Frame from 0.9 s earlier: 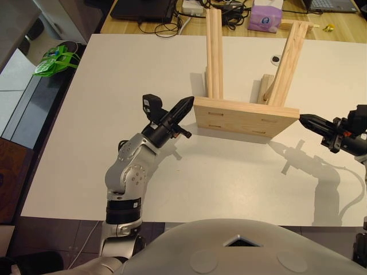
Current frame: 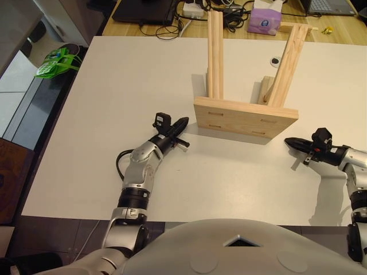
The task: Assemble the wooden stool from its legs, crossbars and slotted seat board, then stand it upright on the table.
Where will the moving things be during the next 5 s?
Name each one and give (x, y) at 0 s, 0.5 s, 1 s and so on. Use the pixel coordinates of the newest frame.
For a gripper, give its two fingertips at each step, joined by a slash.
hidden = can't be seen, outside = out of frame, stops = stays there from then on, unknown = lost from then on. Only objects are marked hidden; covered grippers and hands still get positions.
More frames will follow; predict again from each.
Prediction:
wooden stool: (247, 90) (248, 90) (250, 90) (250, 90) (249, 90) (247, 90) (247, 87) (254, 80) (254, 73) (255, 66) (255, 60)
left gripper: (187, 117)/(189, 119) (191, 120)/(193, 122) (196, 123)/(197, 125) (199, 126)/(200, 128) (200, 130)/(201, 132) (200, 133)/(201, 136) (198, 131)/(199, 133) (197, 122)/(199, 124) (195, 111)/(196, 113) (193, 101)/(194, 103) (190, 89)/(192, 91)
right gripper: (284, 141)/(286, 139) (282, 139)/(284, 137) (280, 138)/(282, 135) (280, 136)/(281, 134) (284, 134)/(286, 132) (288, 133)/(289, 131) (287, 134)/(288, 132) (289, 132)/(291, 129) (294, 122)/(295, 119) (299, 112)/(300, 109) (304, 101)/(306, 98)

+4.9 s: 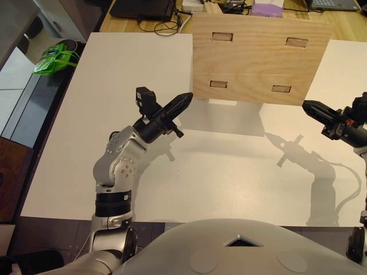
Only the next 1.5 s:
wooden stool: (256, 60) (253, 60) (250, 60) (245, 60)
left gripper: (191, 93)/(193, 95) (189, 73)/(191, 74) (186, 52)/(189, 54) (166, 73)/(169, 74)
right gripper: (302, 105)/(304, 101) (312, 87)/(314, 83) (322, 68)/(325, 65) (324, 77)/(327, 74)

